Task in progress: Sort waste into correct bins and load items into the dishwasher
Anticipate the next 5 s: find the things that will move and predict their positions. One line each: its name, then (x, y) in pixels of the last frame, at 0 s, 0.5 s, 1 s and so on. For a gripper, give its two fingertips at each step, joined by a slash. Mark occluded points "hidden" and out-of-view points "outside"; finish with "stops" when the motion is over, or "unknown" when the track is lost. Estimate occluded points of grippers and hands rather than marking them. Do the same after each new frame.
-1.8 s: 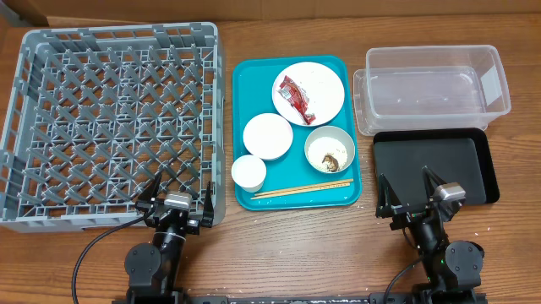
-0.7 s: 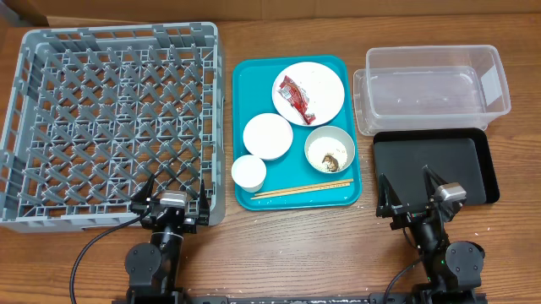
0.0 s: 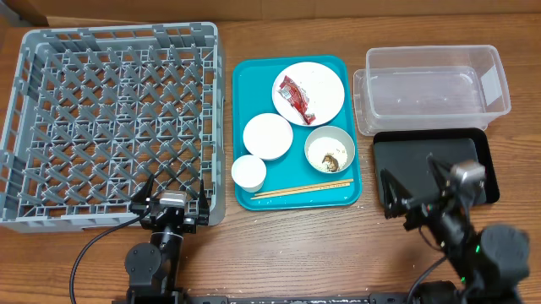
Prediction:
red wrapper: (296, 99) (296, 99) (296, 99) (305, 95) (351, 77) (396, 65) (387, 83) (382, 92) stops
crumpled white napkin: (314, 93) (314, 95) (314, 97) (324, 94) (370, 75) (415, 64) (408, 87) (404, 101) stops
grey bowl: (330, 149) (330, 149) (330, 149) (330, 149) (330, 149) (330, 149) (330, 149) (330, 149) (330, 150) (330, 151) (351, 156)
brown food scrap: (330, 161) (330, 161) (330, 161) (330, 161) (330, 161) (330, 161) (330, 161) (330, 161) (331, 162) (331, 164) (354, 168)
white rice: (327, 154) (327, 154) (327, 154) (327, 154) (327, 154) (327, 154) (327, 154) (327, 154) (328, 155) (329, 156) (352, 164)
robot's right gripper: (383, 168)/(427, 155) (330, 87)/(369, 79) (285, 91)/(316, 83) (301, 95)/(320, 89) (317, 92)/(317, 92) (408, 56)/(410, 57) (381, 70)/(408, 82) (299, 106)/(321, 110) (298, 143)/(315, 144) (303, 157)/(308, 156) (327, 139)/(327, 139)

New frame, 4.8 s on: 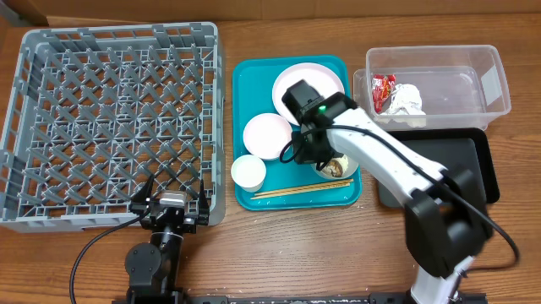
grey bowl: (334, 155) (377, 156) (410, 155) (403, 149) (404, 149) (408, 150) (407, 153) (406, 156) (407, 159) stops
black tray: (435, 168) (435, 168) (435, 168) (435, 168) (435, 168) (435, 169) (435, 174) (435, 179) stops
brown food scrap: (336, 168) (381, 168) (419, 171) (423, 182) (423, 182) hidden hidden hidden (421, 195) stops
white rice: (332, 160) (381, 168) (419, 175) (415, 177) (415, 177) (415, 178) (413, 182) (412, 186) stops
robot's right gripper: (313, 155)/(313, 155) (376, 137)/(376, 137) (413, 147)/(414, 147) (435, 141)/(434, 142) (364, 133)/(378, 140) (360, 133)/(377, 139) (376, 140)/(387, 144) (382, 147)/(382, 147) (386, 151)/(386, 151) stops

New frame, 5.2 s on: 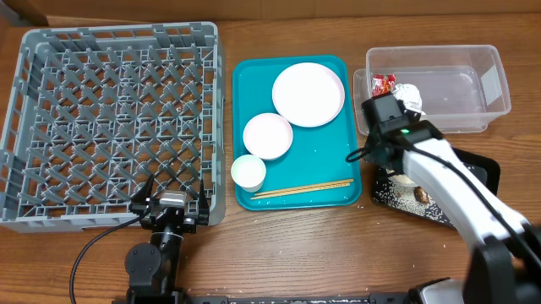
grey bowl: (409, 164) (425, 145) (415, 149) (408, 152) (413, 150) (368, 143) (326, 138) (327, 144) stops
robot's left gripper: (154, 176)/(200, 180) (154, 176)/(200, 180) (154, 176)/(200, 180) (154, 176)/(200, 180) (154, 176)/(200, 180) (154, 176)/(200, 180) (154, 176)/(200, 180) (152, 175)/(199, 179) (157, 128)/(206, 140) (174, 87)/(214, 89) (167, 77)/(209, 78)
robot's right gripper: (388, 151)/(388, 151) (419, 134)/(419, 134) (422, 152)/(422, 152) (418, 154)/(418, 154) (421, 150)/(421, 150) (371, 139)/(371, 139) (313, 147)/(313, 147) (295, 145)/(315, 144) (310, 110)/(339, 109) (266, 140)/(285, 139) (264, 166)/(268, 166)

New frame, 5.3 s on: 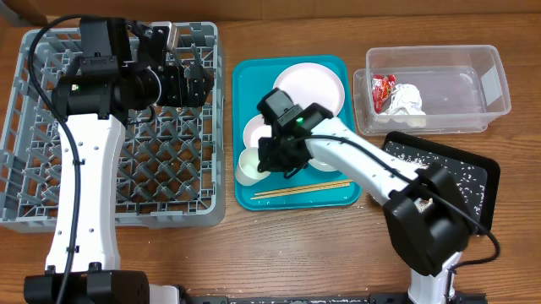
white cup: (252, 166) (273, 106) (261, 86) (252, 82) (251, 84) (249, 88) (226, 81) (184, 102) (177, 140) (188, 158) (191, 158)
robot's left gripper: (174, 80)/(213, 81) (216, 82)/(226, 78) (241, 87)/(237, 76) (255, 92)/(252, 83) (252, 90)/(249, 82) (252, 89)/(249, 82) (232, 81)/(229, 76) (163, 94)/(187, 85) (160, 150)/(189, 143) (175, 159)/(201, 154) (181, 116)/(217, 111)
robot's right gripper: (270, 165)/(270, 165) (305, 81)/(305, 81) (269, 88)/(269, 87) (267, 80)/(268, 80) (267, 86)/(267, 86) (263, 89)/(263, 89) (261, 89)/(272, 89) (283, 111)/(309, 118) (292, 115)/(322, 122) (293, 117)/(324, 125) (305, 107)/(338, 115)

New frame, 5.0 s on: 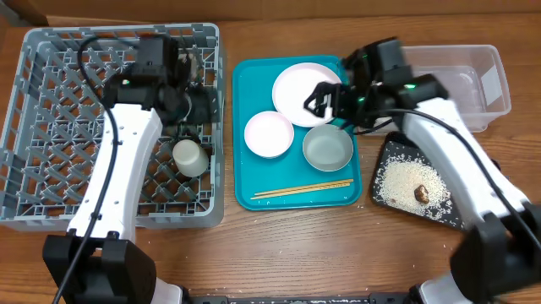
pale pink bowl: (269, 134) (269, 134) (269, 134) (266, 110) (233, 41) (174, 28) (148, 37) (142, 41) (161, 46) (179, 58) (182, 59)
robot's left gripper: (184, 111)/(220, 107) (240, 103)/(269, 114) (253, 116)/(259, 119) (256, 118)/(256, 118) (210, 33)/(210, 33) (144, 27)/(144, 27) (128, 45)/(128, 45) (137, 45)/(137, 45) (160, 50)/(169, 52) (178, 54)/(201, 64) (267, 75)/(294, 87)
robot's right gripper: (309, 104)/(342, 112) (344, 99)/(382, 109) (345, 101)/(383, 111) (345, 103)/(384, 113) (345, 102)/(384, 112) (345, 101)/(384, 111) (345, 100)/(384, 111) (346, 100)/(385, 110) (346, 100)/(385, 110) (346, 99)/(385, 109) (347, 95)/(386, 105)

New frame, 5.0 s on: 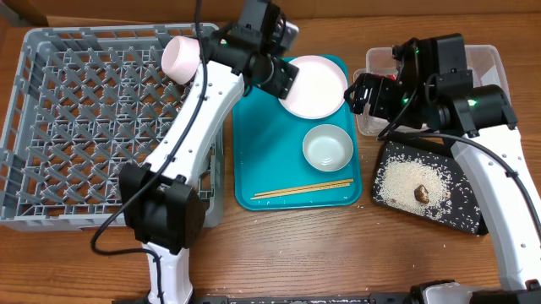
grey bowl: (328, 148) (328, 148) (326, 147) (327, 144) (245, 84) (129, 84) (138, 71) (138, 77) (140, 86) (150, 94) (169, 102)
robot's left gripper: (267, 75)/(294, 87) (297, 120)/(319, 128) (303, 130)/(310, 133) (307, 134)/(307, 134) (215, 73)/(215, 73) (121, 92)/(121, 92) (134, 89)/(134, 89) (130, 91)/(131, 91) (131, 99)/(131, 99) (140, 98)/(140, 98) (161, 100)/(177, 103)
robot's right gripper: (347, 95)/(386, 105) (369, 88)/(410, 102) (404, 75)/(449, 91) (404, 79)/(449, 95) (401, 78)/(445, 95) (391, 86)/(435, 103) (386, 88)/(427, 105) stops

